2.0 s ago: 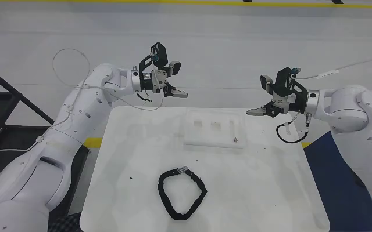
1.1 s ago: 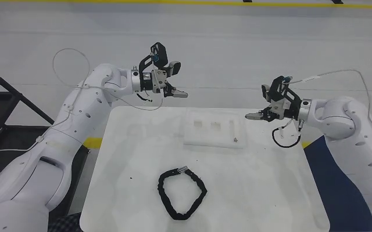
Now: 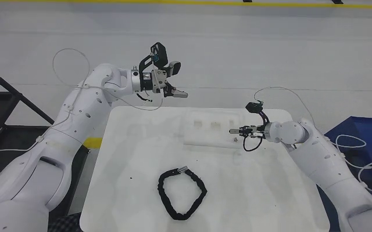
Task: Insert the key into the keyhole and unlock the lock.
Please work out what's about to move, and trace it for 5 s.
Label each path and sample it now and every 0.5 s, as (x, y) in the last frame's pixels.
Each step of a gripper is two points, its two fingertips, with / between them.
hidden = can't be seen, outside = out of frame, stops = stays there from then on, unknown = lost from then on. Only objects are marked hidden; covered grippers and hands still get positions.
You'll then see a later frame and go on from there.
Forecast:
small silver key: (235, 140) (235, 140) (235, 140) (235, 140) (235, 140) (235, 140) (235, 140) (234, 139) (233, 138) (232, 132) (228, 129)
robot's right gripper: (229, 131)/(248, 131) (226, 131)/(246, 134) (225, 131)/(246, 133) (223, 136)/(247, 137) (223, 141)/(244, 138) (229, 141)/(239, 139) (233, 140)/(235, 140) (233, 141)/(235, 140) (233, 138)/(234, 138) (232, 132)/(232, 132) (227, 127)/(227, 128)

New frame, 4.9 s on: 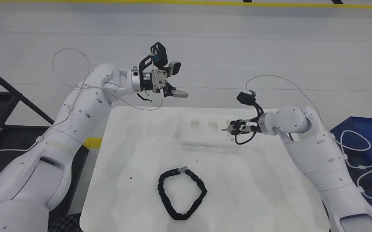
small silver key: (227, 129) (231, 127) (239, 125) stops
robot's left gripper: (179, 65)/(187, 96) (179, 65)/(187, 96) (179, 65)/(187, 96) (179, 65)/(187, 96) (184, 80)/(190, 112) (189, 112)/(188, 148) (185, 139)/(178, 172) (184, 150)/(177, 181) (184, 150)/(177, 181) (181, 152)/(180, 183) (180, 155)/(180, 187)
robot's right gripper: (227, 128)/(228, 128) (230, 126)/(230, 126) (241, 124)/(241, 124) stops

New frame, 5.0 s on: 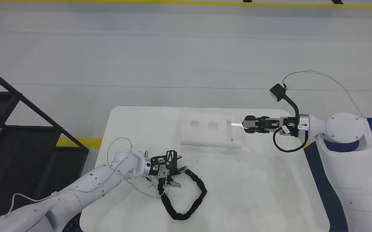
small silver key: (239, 125) (239, 125) (239, 125) (239, 127) (238, 133) (242, 135) (242, 135) (241, 137) (242, 138) stops
black chain lock: (182, 193) (182, 193) (182, 192) (185, 184) (191, 166) (207, 156) (214, 152) (218, 151) (222, 153) (226, 154) (227, 153)
robot's left gripper: (180, 155)/(180, 187) (182, 163)/(183, 179) (183, 168)/(183, 170) (187, 156)/(187, 157) (195, 147)/(195, 148) (213, 138)/(213, 140) (223, 138)/(223, 140) (225, 138)/(225, 140) (227, 137)/(228, 139) (230, 138)/(231, 140) (232, 139)/(232, 140)
robot's right gripper: (241, 124)/(241, 124) (241, 124)/(241, 124) (241, 124)/(241, 124) (241, 124)/(241, 124) (239, 132)/(239, 132) (243, 135)/(243, 135) (244, 133)/(244, 133) (241, 138)/(241, 138) stops

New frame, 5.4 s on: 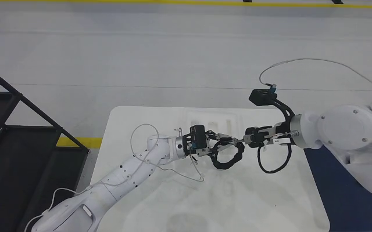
small silver key: (242, 140) (242, 140) (242, 140) (240, 140) (237, 140) (234, 139) (236, 142) (232, 142) (233, 143) (233, 145) (235, 148)
black chain lock: (227, 153) (227, 154) (227, 154) (227, 153) (225, 154) (221, 157) (217, 159) (212, 159) (212, 160) stops
robot's left gripper: (232, 139)/(233, 140) (233, 139)/(233, 140) (233, 139)/(233, 141) (234, 139)/(234, 141) (234, 140)/(234, 141) (226, 141)/(226, 142) (227, 144)/(227, 145) (222, 144)/(222, 145) (221, 147)/(221, 148) (223, 147)/(223, 149) (225, 149)/(225, 150)
robot's right gripper: (243, 139)/(243, 139) (243, 138)/(243, 138) (243, 138)/(244, 138) (241, 139)/(241, 139) (238, 139)/(239, 139) (229, 141)/(253, 119) (243, 157)/(260, 126) (242, 160)/(257, 130) (247, 163)/(257, 125) (250, 169)/(248, 124) (238, 154)/(237, 137)

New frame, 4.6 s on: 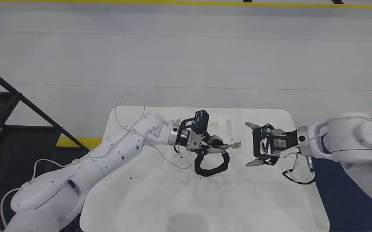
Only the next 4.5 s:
small silver key: (234, 146) (235, 148) (236, 145) (234, 148) (232, 152) (221, 163) (223, 177) (223, 183) stops
black chain lock: (212, 161) (214, 162) (215, 161) (213, 162) (211, 163) (206, 166) (205, 174) (205, 177) stops
robot's left gripper: (223, 147)/(223, 148) (225, 149)/(225, 150) (225, 148)/(225, 149) (226, 146)/(226, 147) (226, 149)/(226, 150) (210, 162)/(210, 163) (215, 181)/(213, 191) (212, 138)/(209, 171) (198, 97)/(200, 129) (186, 67)/(191, 100)
robot's right gripper: (248, 168)/(246, 125) (236, 154)/(236, 138) (233, 145)/(233, 144) (234, 140)/(234, 140) (235, 146)/(236, 142) (244, 162)/(250, 129) (247, 161)/(253, 125) (247, 159)/(253, 121) (255, 133)/(260, 99) (254, 113)/(261, 80)

